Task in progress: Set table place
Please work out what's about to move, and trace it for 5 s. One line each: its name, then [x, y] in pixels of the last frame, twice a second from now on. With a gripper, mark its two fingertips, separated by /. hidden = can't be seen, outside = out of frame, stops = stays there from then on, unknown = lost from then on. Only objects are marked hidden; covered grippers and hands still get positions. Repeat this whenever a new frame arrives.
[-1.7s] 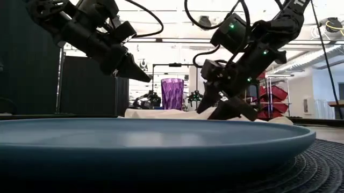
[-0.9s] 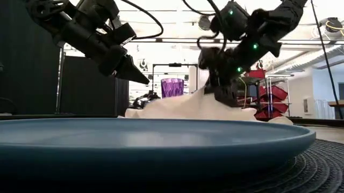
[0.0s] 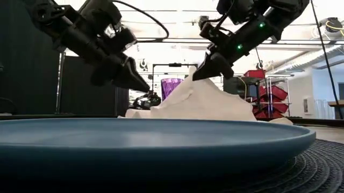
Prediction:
white cloth napkin: [200, 104] [199, 104] [198, 100] [198, 98] [196, 97] [196, 96] [191, 102] [187, 108] [183, 105] [183, 99] [188, 95]
left gripper: [147, 92]/[149, 88] [154, 101]/[158, 98] [157, 99]/[160, 97] [157, 97]/[159, 93] [152, 95]/[154, 92] [149, 95]/[150, 93] [147, 93]/[149, 89] [146, 90]/[149, 85] [154, 77]/[157, 72] [166, 55]/[169, 51] [172, 40]/[175, 36]
right gripper: [193, 80]/[192, 78] [191, 79]/[190, 76] [194, 66]/[192, 61] [195, 61]/[192, 56] [188, 58]/[186, 55] [187, 57]/[185, 55] [187, 57]/[185, 53] [188, 57]/[185, 51] [173, 73]/[174, 63] [166, 81]/[172, 68] [168, 79]/[176, 66]

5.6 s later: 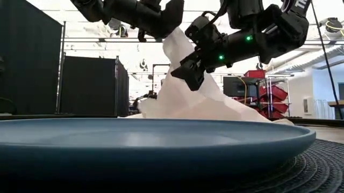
white cloth napkin: [193, 93] [196, 94] [195, 96] [195, 97] [195, 97] [195, 98] [206, 96] [209, 96] [213, 96] stops
left gripper: [174, 32]/[177, 28] [174, 38]/[177, 34] [171, 44]/[175, 41] [170, 45]/[173, 42] [170, 46]/[173, 42] [169, 47]/[173, 43] [187, 54]/[189, 51] [177, 80]/[180, 78] [168, 107]/[171, 105] [160, 119]/[164, 116] [154, 121]/[159, 118]
right gripper: [171, 74]/[180, 63] [175, 72]/[181, 63] [170, 64]/[181, 53] [168, 58]/[181, 45] [173, 57]/[181, 46] [182, 58]/[183, 51] [209, 45]/[211, 41] [213, 45]/[215, 41] [217, 45]/[220, 41] stops

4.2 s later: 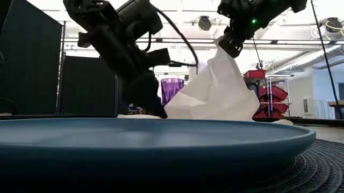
white cloth napkin: [214, 96] [214, 96] [214, 96] [214, 96] [213, 96] [200, 99] [191, 101] [184, 91] [182, 64] [184, 46] [187, 29]
left gripper: [164, 118]/[167, 115] [158, 120]/[162, 117] [151, 122]/[157, 119] [153, 121]/[157, 119] [153, 117]/[156, 115] [131, 89]/[134, 87] [119, 84]/[121, 81] [120, 48]/[123, 46] outside outside outside
right gripper: [219, 45]/[221, 41] [218, 45]/[221, 41] [218, 45]/[220, 41] [217, 45]/[220, 42] [217, 45]/[220, 41] [221, 46]/[224, 43] [221, 55]/[224, 52] [213, 23]/[214, 20] outside outside outside

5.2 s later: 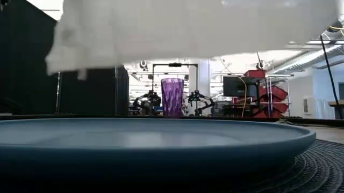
white cloth napkin: [188, 21] [176, 46] [163, 71] [157, 86] [156, 96] [154, 104] [154, 108] [154, 111] [155, 113] [155, 113] [145, 121]
left gripper: outside outside [91, 13]/[94, 11] [95, 29]/[97, 27] [98, 53]/[100, 51] [90, 71]/[92, 69] [85, 82]/[87, 80] [82, 88]/[84, 86] [79, 94]/[81, 92] [81, 94]/[84, 92] [80, 94]/[85, 92]
right gripper: outside outside [217, 13]/[216, 10] [218, 30]/[216, 28] [221, 56]/[219, 54] [230, 70]/[228, 68] [240, 79]/[238, 77] [249, 85]/[246, 83] [258, 91]/[255, 89] [258, 93]/[255, 91] [260, 94]/[257, 92]

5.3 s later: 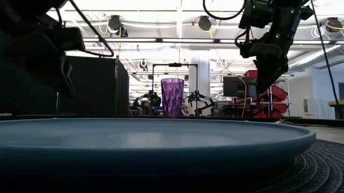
left gripper: [70, 98]/[76, 94] [75, 94]/[80, 91] [118, 53]/[121, 50] [123, 54]/[127, 51] [128, 54]/[133, 49] [148, 50]/[153, 44] [175, 39]/[178, 33] [199, 72]/[202, 67] [207, 90]/[210, 86] [205, 94]/[208, 90] [204, 95]/[207, 91]
right gripper: [260, 94]/[256, 92] [252, 90]/[248, 86] [223, 81]/[218, 76] [231, 105]/[225, 101] [235, 120]/[230, 117] [243, 120]/[236, 115] [257, 103]/[251, 100] [268, 119]/[262, 115] [269, 125]/[263, 120] [263, 122]/[257, 118] [261, 122]/[256, 117]

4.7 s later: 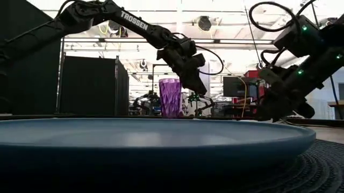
white cloth napkin: [157, 123] [159, 122] [159, 122] [160, 122] [162, 121] [167, 118] [168, 116] [168, 115] [166, 116] [157, 121] [156, 122]
left gripper: [204, 95]/[207, 91] [204, 95]/[207, 91] [203, 95]/[206, 92] [203, 96]/[206, 92] [202, 96]/[204, 92] [198, 95]/[201, 92] [204, 90]/[206, 88] [207, 88]/[210, 87] [204, 90]/[207, 88] [200, 92]/[202, 90] [198, 93]/[200, 92]
right gripper: [260, 121]/[255, 116] [262, 123]/[257, 118] [263, 125]/[260, 122] [266, 123]/[263, 120] [245, 108]/[243, 105] [232, 90]/[230, 87] [225, 81]/[223, 79] [222, 77]/[221, 74] [222, 77]/[220, 73] [227, 86]/[222, 79] [235, 104]/[228, 99]

